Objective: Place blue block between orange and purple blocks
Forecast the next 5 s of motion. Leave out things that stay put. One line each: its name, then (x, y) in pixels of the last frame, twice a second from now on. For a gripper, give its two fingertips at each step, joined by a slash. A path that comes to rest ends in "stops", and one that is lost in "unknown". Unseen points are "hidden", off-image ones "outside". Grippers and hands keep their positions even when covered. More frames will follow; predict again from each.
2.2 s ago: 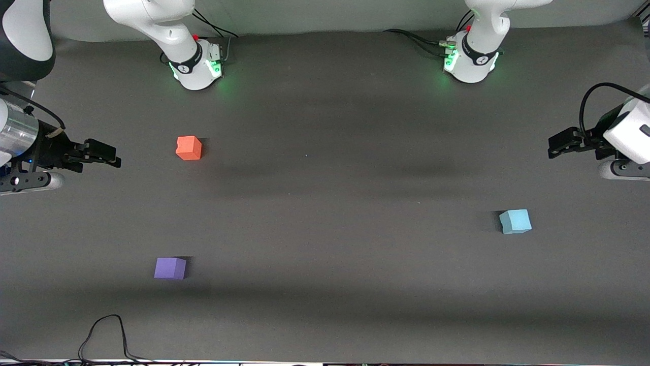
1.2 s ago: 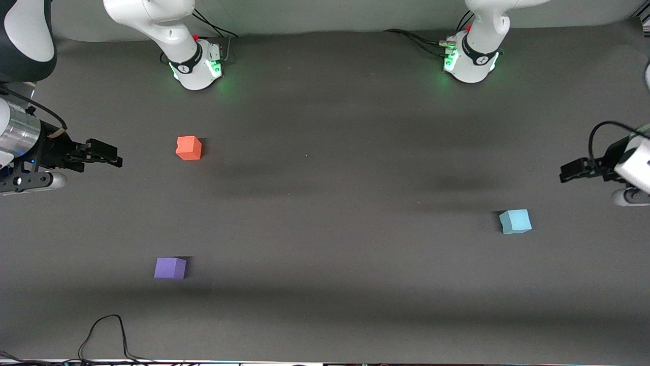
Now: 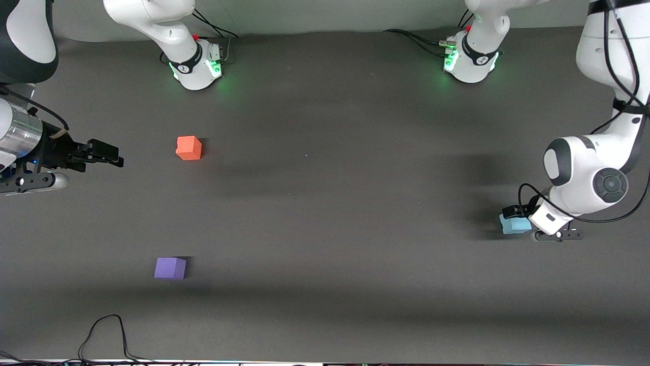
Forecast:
light blue block: (515, 222) (524, 222) (532, 222) (490, 217) (386, 197) (312, 175) (299, 174) (302, 180) stops
robot's left gripper: (507, 216)/(535, 215) (507, 216)/(526, 216) (518, 219)/(534, 218) (499, 210)/(518, 209) (370, 188)/(388, 184) (292, 161)/(308, 160) (293, 170)/(307, 170) (291, 178)/(316, 176) (298, 176)/(327, 172) (389, 210)/(422, 204) (524, 208)/(559, 205)
robot's right gripper: (87, 168)/(121, 163) (86, 168)/(121, 163) (87, 168)/(121, 163) (88, 168)/(122, 163) (88, 168)/(123, 163) (90, 168)/(124, 164) (93, 169)/(127, 166) (101, 171)/(133, 166) (108, 170)/(139, 165) (182, 149)/(215, 146) (266, 115)/(300, 114)

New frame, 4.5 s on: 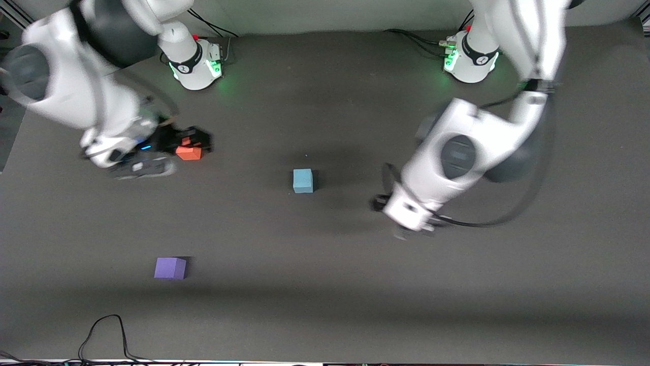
light blue block: (303, 181) (303, 181) (303, 181) (303, 181) (303, 181) (304, 181) (306, 180) (296, 176) (281, 171) (257, 161) (177, 159)
robot's left gripper: (379, 208)/(411, 202) (517, 209)/(552, 206) (578, 168)/(619, 166) (574, 149)/(618, 149) (565, 148)/(609, 148) (557, 151)/(601, 152) (558, 154)/(602, 155) stops
robot's right gripper: (174, 152)/(207, 149) (263, 115)/(297, 113) (284, 145)/(315, 145) (292, 173)/(319, 175) (295, 181)/(320, 182) (296, 181)/(322, 182) (296, 180)/(321, 181) (299, 181)/(319, 181) (293, 182)/(308, 182) (253, 156)/(272, 157) (184, 162)/(204, 161)

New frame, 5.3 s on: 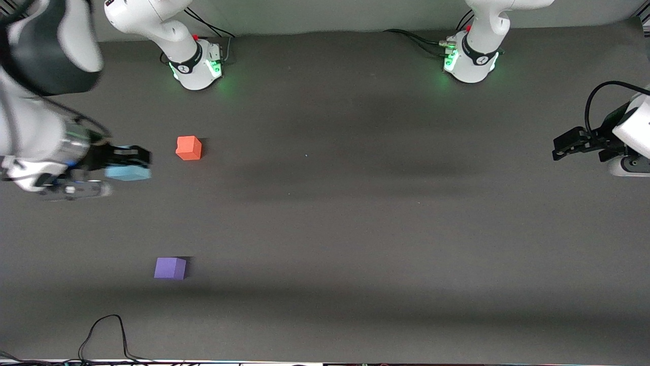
light blue block: (128, 166) (90, 168) (131, 192) (169, 213) (177, 211) stops
robot's right gripper: (125, 166)/(145, 164) (90, 169)/(109, 167) (138, 200)/(153, 200) (169, 214)/(181, 215) (175, 211)/(188, 211) (172, 207)/(192, 208) (169, 206)/(191, 206) (135, 198)/(161, 195) (92, 181)/(124, 174) (88, 173)/(122, 165) (92, 160)/(127, 153)

